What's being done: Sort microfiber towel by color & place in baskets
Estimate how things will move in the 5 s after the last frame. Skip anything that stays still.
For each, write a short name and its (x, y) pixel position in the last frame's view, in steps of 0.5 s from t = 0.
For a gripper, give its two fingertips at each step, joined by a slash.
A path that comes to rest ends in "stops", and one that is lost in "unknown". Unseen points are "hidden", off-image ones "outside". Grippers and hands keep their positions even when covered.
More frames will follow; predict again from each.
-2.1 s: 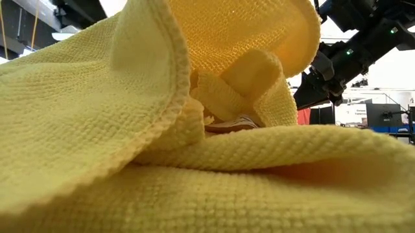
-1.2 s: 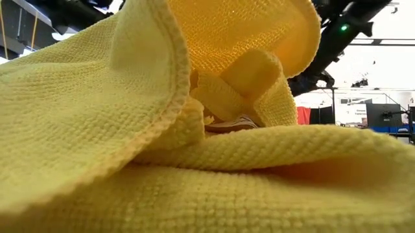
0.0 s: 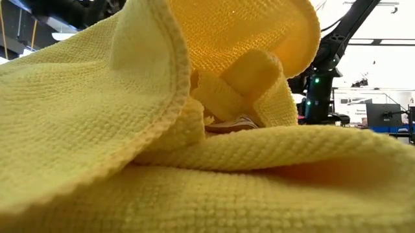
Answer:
robot's left gripper: (150, 44)/(149, 39) (135, 45)/(133, 41) (135, 45)/(133, 41) (131, 55)/(128, 51) (130, 56)/(128, 52) (129, 57)/(127, 53) (129, 57)/(127, 53) (129, 57)/(127, 53) (128, 59)/(126, 54) stops
robot's right gripper: (313, 150)/(314, 150) (294, 90)/(294, 90) (233, 55)/(233, 55) (195, 102)/(195, 102) (190, 126)/(190, 126) (187, 118)/(191, 119) (183, 98)/(190, 100) (183, 128)/(190, 129) (186, 104)/(192, 106) (196, 78)/(202, 79) (220, 61)/(226, 61)

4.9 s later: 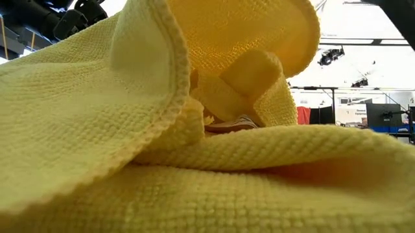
yellow microfiber towel: (156, 87) (156, 87) (156, 87) (156, 87) (156, 87) (156, 87) (150, 90) (148, 88) (138, 75) (97, 65) (66, 56)
yellow microfiber towel: (217, 184) (217, 184) (217, 184) (217, 184) (217, 184) (217, 184) (217, 184) (215, 181) (213, 179) (210, 176) (207, 173)
robot's left gripper: (127, 60)/(125, 56) (127, 61)/(124, 56) (128, 59)/(125, 55) (134, 49)/(131, 43) (152, 30)/(147, 22) (162, 19)/(151, 7) (156, 31)/(131, 7) (135, 57)/(131, 54) outside outside outside
robot's right gripper: (217, 63)/(222, 63) (275, 102)/(279, 99) (303, 92)/(308, 96) (277, 79)/(280, 87) (277, 87)/(279, 89) (280, 90)/(284, 93) (288, 93)/(291, 97) (288, 93)/(291, 97) (289, 93)/(291, 97) (295, 92)/(296, 96) (298, 90)/(299, 95)

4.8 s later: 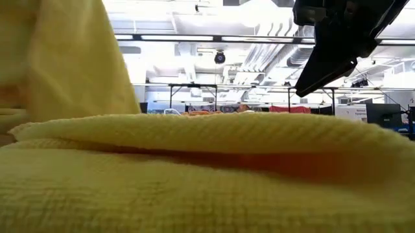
yellow microfiber towel: (64, 61) (70, 49) (62, 52) (58, 60) (58, 71) (61, 82) (78, 93) (77, 105) (72, 113) (74, 110) (75, 109)
robot's left gripper: outside outside outside outside (65, 15)/(65, 15) (107, 38)/(107, 38) (85, 47)/(85, 47) (74, 104)/(74, 104) (65, 126)/(65, 126) (65, 118)/(65, 118) (64, 110)/(67, 109)
robot's right gripper: (297, 91)/(298, 95) (297, 87)/(299, 92) (300, 80)/(301, 85) (297, 78)/(299, 83) (295, 78)/(298, 82) stops

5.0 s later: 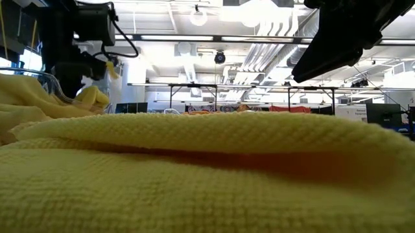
orange microfiber towel: hidden hidden hidden hidden hidden hidden hidden hidden hidden (296, 71) (228, 68)
robot's left gripper: (64, 110)/(67, 109) (65, 72)/(70, 70) (93, 24)/(90, 14) (134, 30)/(131, 20) (124, 51)/(118, 41) (122, 52)/(116, 42) (123, 52)/(117, 42) (123, 52)/(117, 42) (137, 54)/(134, 48) (142, 80)/(139, 79) (142, 85)/(140, 84)
robot's right gripper: (294, 76)/(296, 81) (295, 78)/(297, 82) (299, 80)/(300, 84) (332, 63)/(332, 69) outside outside outside outside outside (277, 13)/(277, 13) outside

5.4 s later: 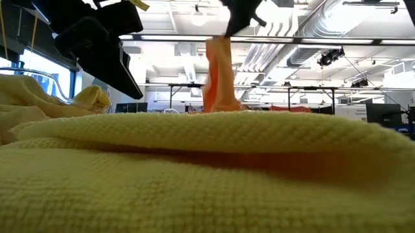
yellow microfiber towel: (207, 173) (207, 173) (207, 173) (207, 173) (207, 173) (207, 173) (207, 173) (207, 172) (180, 142) (102, 38) (64, 27)
orange microfiber towel: (220, 83) (224, 113) hidden (223, 116) (223, 115) (223, 115) (223, 115) (223, 115) hidden (223, 115) (223, 115)
robot's left gripper: (142, 85)/(139, 84) (142, 85)/(140, 84) (145, 87)/(144, 86) (143, 88)/(142, 87) (143, 88)/(142, 87) (151, 71)/(152, 65) (179, 42)/(178, 36) (116, 119)/(90, 118) (67, 142)/(65, 143) outside outside
robot's right gripper: (227, 38)/(227, 38) (221, 103)/(221, 103) (215, 131)/(220, 132) (212, 112)/(221, 115) (239, 69)/(245, 70) (295, 48)/(298, 52) (317, 89)/(319, 94) (327, 91)/(328, 97) stops

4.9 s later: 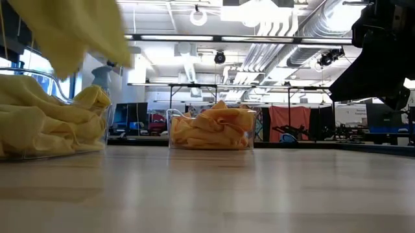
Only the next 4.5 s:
yellow microfiber towel: (75, 109) (75, 109) (75, 109) (75, 111) (75, 112) (75, 112) (75, 112) (71, 118) stops
yellow microfiber towel: (68, 23) (47, 45) (37, 63) (44, 73) (50, 81) (50, 77) (49, 75) (43, 96) (39, 104) (40, 92)
robot's left gripper: outside outside (26, 12)/(26, 12) (71, 68)/(72, 68) (55, 89)/(60, 90) (59, 60)/(69, 56) (84, 46)/(90, 42) (65, 97)/(70, 100) (51, 99)/(57, 101) (64, 58)/(70, 55)
robot's right gripper: (330, 92)/(331, 98) (331, 93)/(331, 99) (330, 93)/(331, 99) (323, 95)/(324, 100) (324, 95)/(325, 100) (325, 96)/(326, 101) (326, 98)/(327, 103) stops

